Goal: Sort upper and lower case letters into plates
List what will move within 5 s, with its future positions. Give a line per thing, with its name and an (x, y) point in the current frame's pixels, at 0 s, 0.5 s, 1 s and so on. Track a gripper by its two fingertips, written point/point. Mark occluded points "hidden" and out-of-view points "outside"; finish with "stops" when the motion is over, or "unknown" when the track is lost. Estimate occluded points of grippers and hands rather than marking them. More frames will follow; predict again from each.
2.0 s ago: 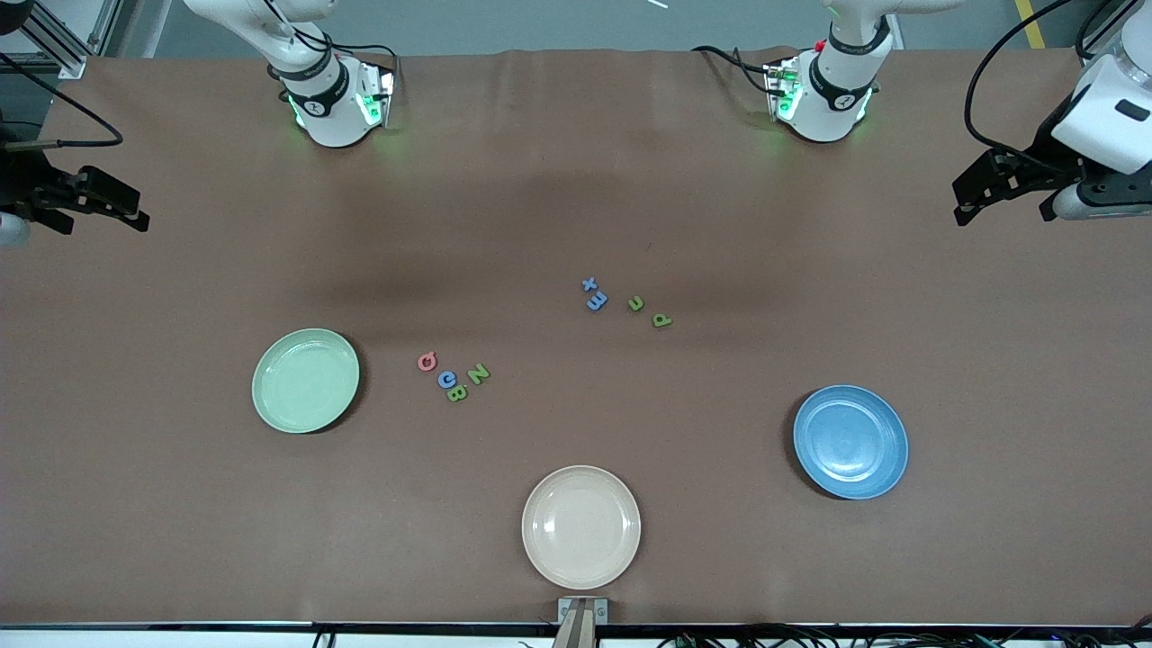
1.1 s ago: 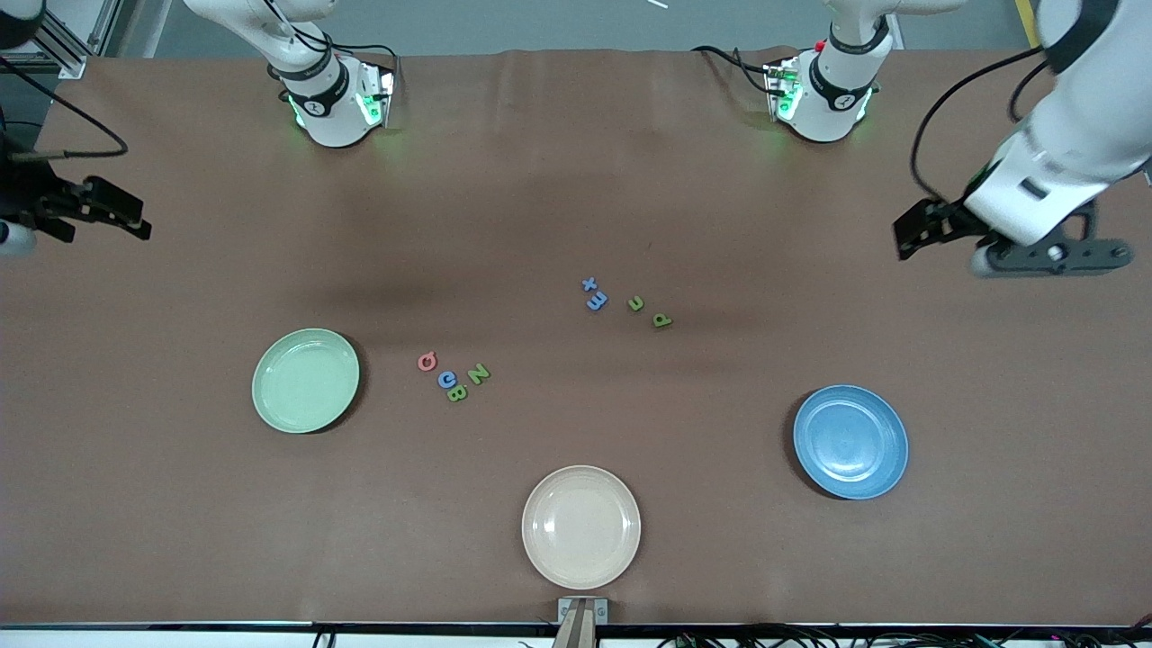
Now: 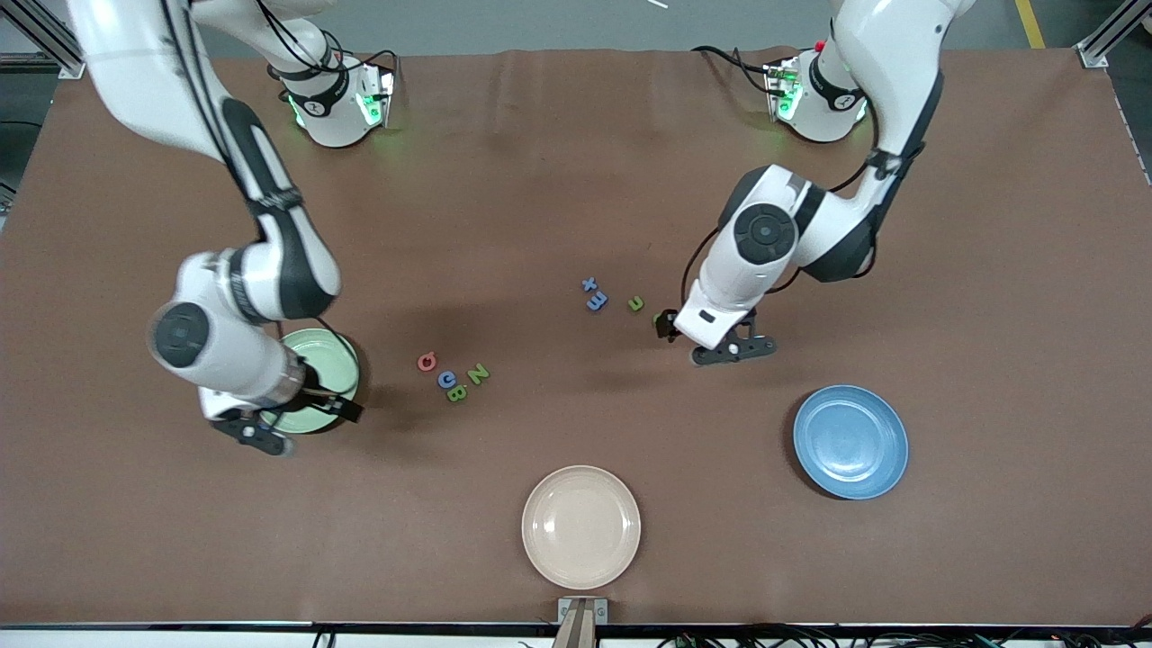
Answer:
robot's left gripper: (670, 338)/(718, 331) (643, 328)/(682, 325) (647, 328)/(680, 326) (649, 328)/(678, 325) (651, 326)/(671, 325) (656, 332)/(674, 330) (770, 412)/(790, 413) (853, 438)/(878, 442) (813, 420)/(867, 428) (686, 364)/(735, 360) (640, 340)/(679, 329)
robot's right gripper: (312, 396)/(355, 414) (363, 401)/(404, 420) (380, 390)/(419, 410) (396, 372)/(434, 392) (400, 344)/(437, 363) (403, 347)/(438, 366) (415, 354)/(434, 364) (378, 357)/(394, 363) (279, 375)/(296, 380) (295, 378)/(316, 382) (314, 382)/(358, 398)

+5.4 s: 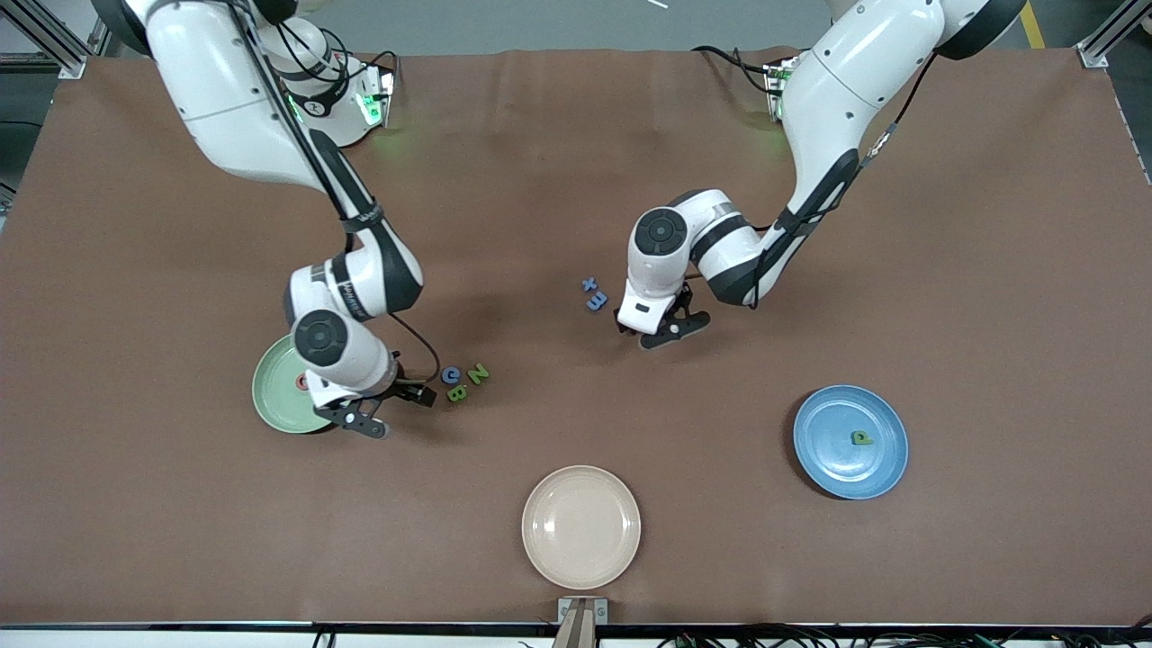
blue letter G: (450, 376) (450, 377) (448, 378) (450, 377) hidden hidden hidden hidden hidden (328, 374) (328, 374)
green letter u: hidden hidden hidden hidden hidden (789, 417) (819, 419) stops
robot's left gripper: (633, 330)/(667, 315) (626, 324)/(653, 311) (622, 312)/(640, 304) (624, 304)/(636, 299) (682, 362)/(694, 356) (798, 421)/(811, 416) (809, 430)/(840, 421) (663, 376)/(708, 358) (581, 319)/(621, 297) (582, 307)/(612, 284) (583, 308)/(609, 283)
robot's right gripper: (381, 383)/(424, 399) (409, 374)/(450, 392) (432, 363)/(471, 383) (437, 368)/(454, 376) (382, 371)/(398, 378) (313, 374)/(330, 379) (309, 370)/(339, 379) (350, 379)/(394, 397) (413, 391)/(454, 410) (458, 383)/(500, 398) (480, 388)/(501, 396)

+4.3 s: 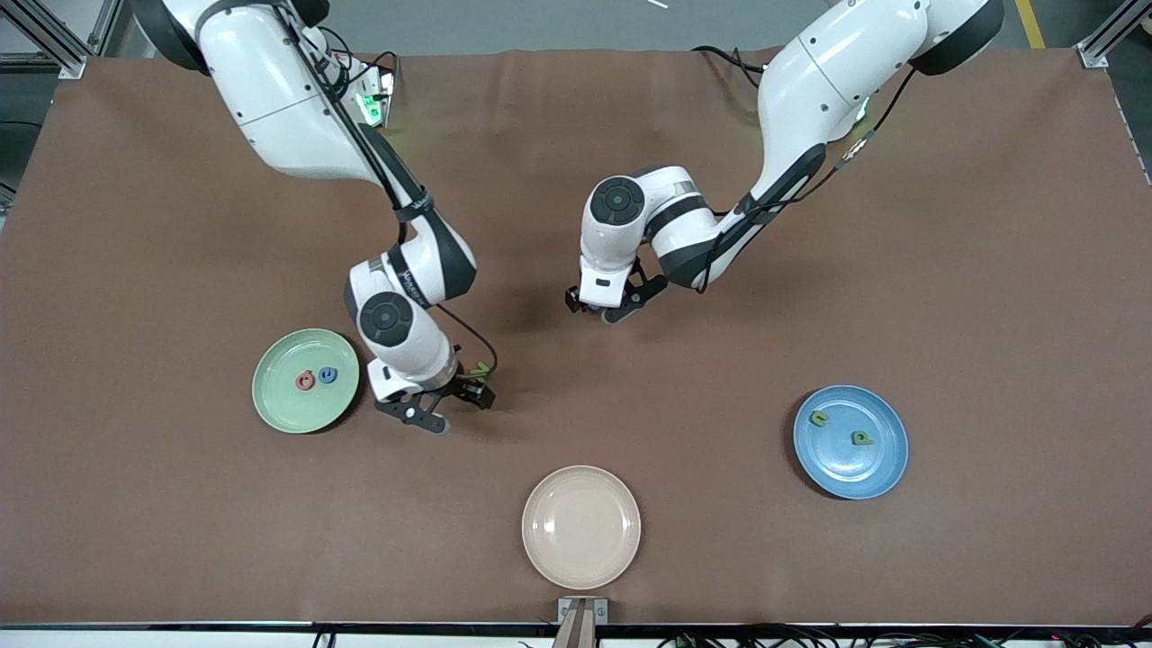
green letter B: hidden hidden (470, 396) (394, 396) (308, 380) (305, 363) (310, 362) hidden (310, 362) stops
robot's left gripper: (582, 307)/(614, 285) (585, 307)/(611, 283) (583, 308)/(608, 283) (586, 308)/(607, 287) (592, 309)/(605, 296) (631, 362)/(645, 348) (767, 424)/(785, 414) (839, 431)/(861, 427) (803, 426)/(852, 420) (709, 382)/(754, 369) (620, 332)/(660, 318)
robot's right gripper: (443, 388)/(485, 403) (472, 385)/(504, 396) (475, 389)/(491, 395) (388, 387)/(405, 391) (299, 373)/(317, 374) (294, 357)/(313, 358) (298, 359)/(343, 365) (408, 346)/(451, 364) (468, 349)/(502, 377) (469, 359)/(499, 383) (474, 366)/(490, 378)

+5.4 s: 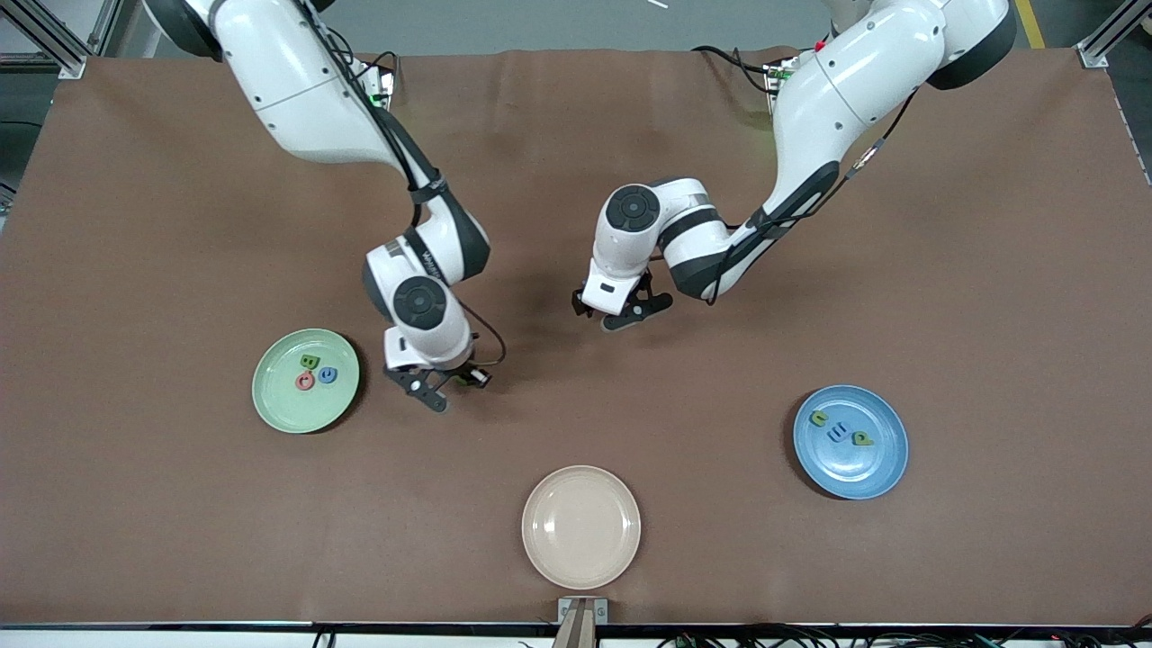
robot's left gripper: (588, 313)/(624, 299) (577, 301)/(610, 288) (577, 293)/(603, 282) (582, 290)/(594, 285) (608, 324)/(621, 319) (712, 396)/(726, 392) (811, 427)/(826, 426) (853, 418)/(874, 418) (844, 416)/(901, 417) (876, 396)/(945, 395) (890, 356)/(968, 356)
robot's right gripper: (461, 369)/(474, 378) (335, 396)/(352, 403) (292, 392)/(309, 396) (308, 389)/(327, 393) (264, 388)/(313, 394) (163, 340)/(223, 345) (110, 344)/(174, 352) (120, 317)/(184, 324) (105, 280)/(171, 287) (105, 238)/(171, 244) (107, 210)/(174, 215)

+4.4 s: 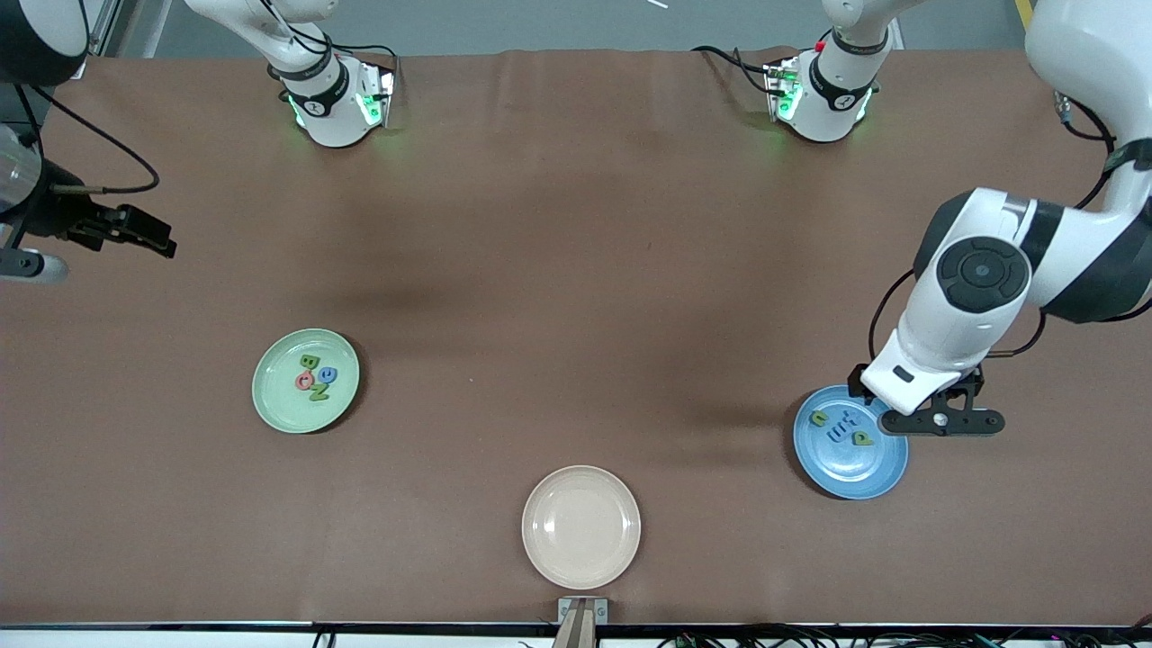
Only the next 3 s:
robot's left gripper: (871, 400)/(938, 399) (890, 360)/(967, 360) (900, 329)/(979, 330) (944, 274)/(1023, 272) (950, 231)/(1027, 227) (945, 217)/(1021, 214) (940, 214)/(1018, 213)
robot's right gripper: (106, 245)/(172, 251) (107, 212)/(173, 218) (94, 202)/(160, 208) (91, 202)/(158, 208) (84, 214)/(151, 219) (86, 232)/(153, 238) (84, 232)/(152, 237)

